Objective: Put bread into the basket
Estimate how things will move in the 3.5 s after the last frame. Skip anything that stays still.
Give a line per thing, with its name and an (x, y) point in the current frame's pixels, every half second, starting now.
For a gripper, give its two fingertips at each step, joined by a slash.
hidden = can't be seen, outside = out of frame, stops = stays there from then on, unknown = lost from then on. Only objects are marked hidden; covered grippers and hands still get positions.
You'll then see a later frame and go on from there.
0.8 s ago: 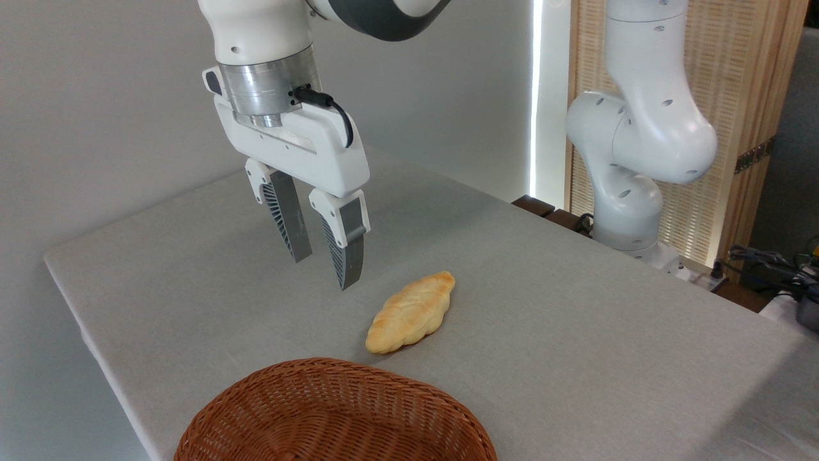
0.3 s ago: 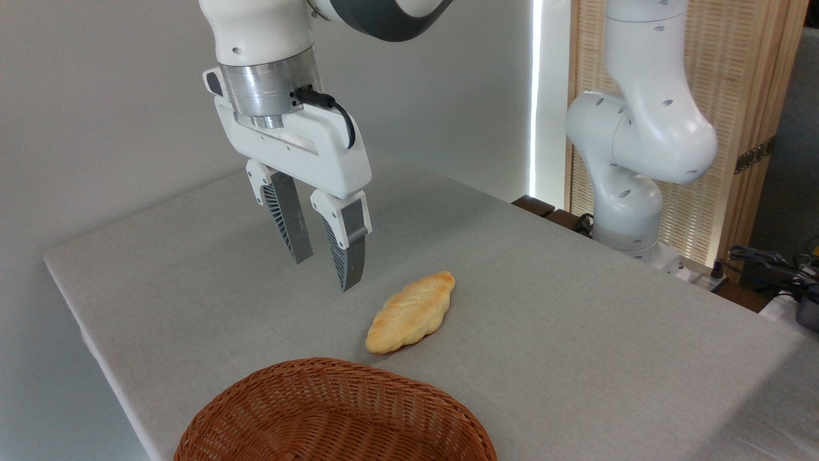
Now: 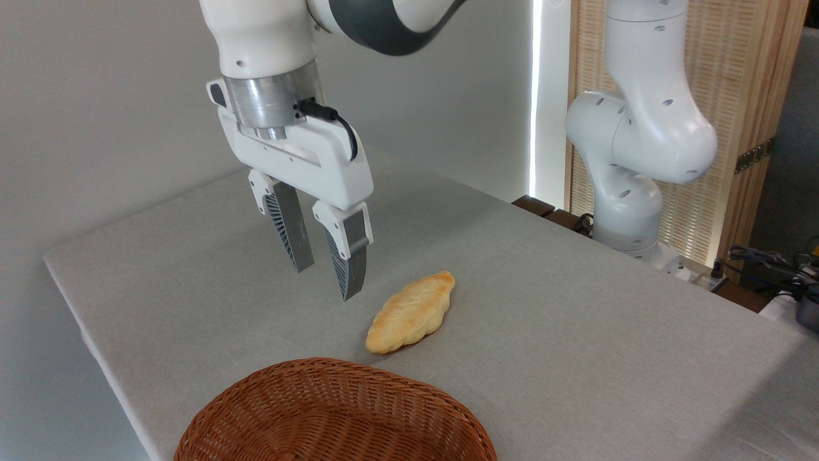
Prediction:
golden bread roll: (411, 312) (411, 312) (411, 312) (410, 312) (406, 312) (373, 301) (314, 313) (280, 330)
robot gripper: (306, 269)/(352, 297) (372, 278)/(420, 302) (382, 295)/(427, 320) (385, 306)/(430, 331) (385, 309)/(421, 329) (356, 296)/(383, 313) (299, 302)/(327, 322) (262, 315)/(298, 343)

